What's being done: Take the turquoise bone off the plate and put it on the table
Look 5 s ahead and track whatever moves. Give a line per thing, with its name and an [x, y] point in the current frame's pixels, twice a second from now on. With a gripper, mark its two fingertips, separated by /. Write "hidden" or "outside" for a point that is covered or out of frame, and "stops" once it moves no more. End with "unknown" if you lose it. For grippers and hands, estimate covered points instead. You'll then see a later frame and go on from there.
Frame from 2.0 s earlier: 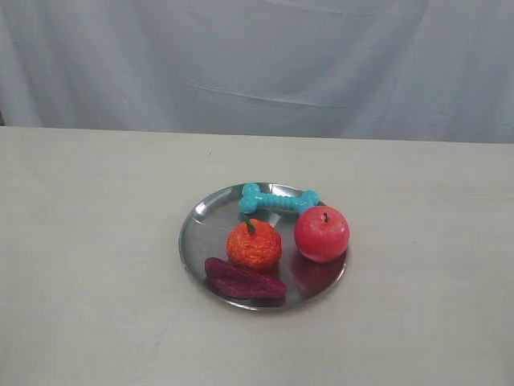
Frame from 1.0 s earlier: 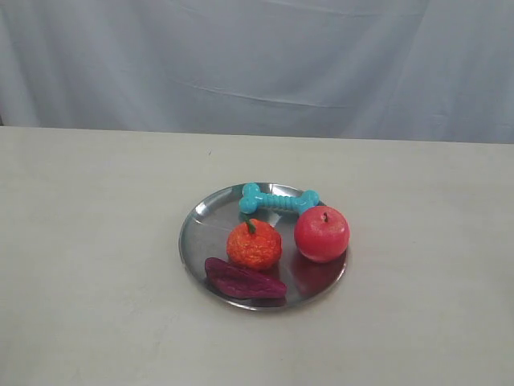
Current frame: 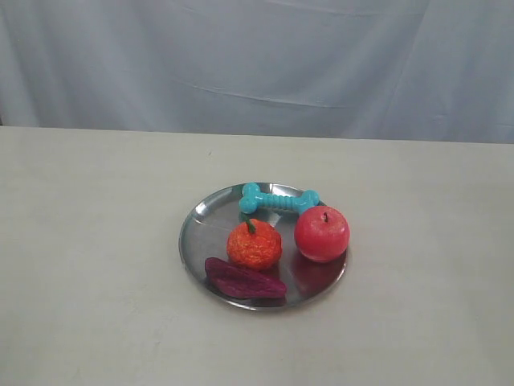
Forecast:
turquoise toy bone: [279, 201] [279, 201] [279, 201] [279, 201] [276, 190] [351, 53] [417, 136] [397, 232] [388, 250] stops
robot's right gripper: outside [327, 99]/[328, 98] [274, 192]/[288, 173] [273, 205]/[286, 186] [273, 205]/[281, 194] [288, 47]/[306, 41] [434, 130]/[457, 130] [383, 247]/[404, 249] [372, 252]/[399, 253] [403, 162]/[411, 162] outside

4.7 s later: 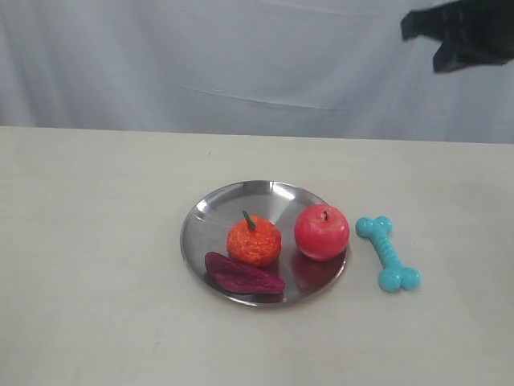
robot's right gripper: [436, 77]/[436, 77] outside outside outside outside outside outside outside outside outside outside

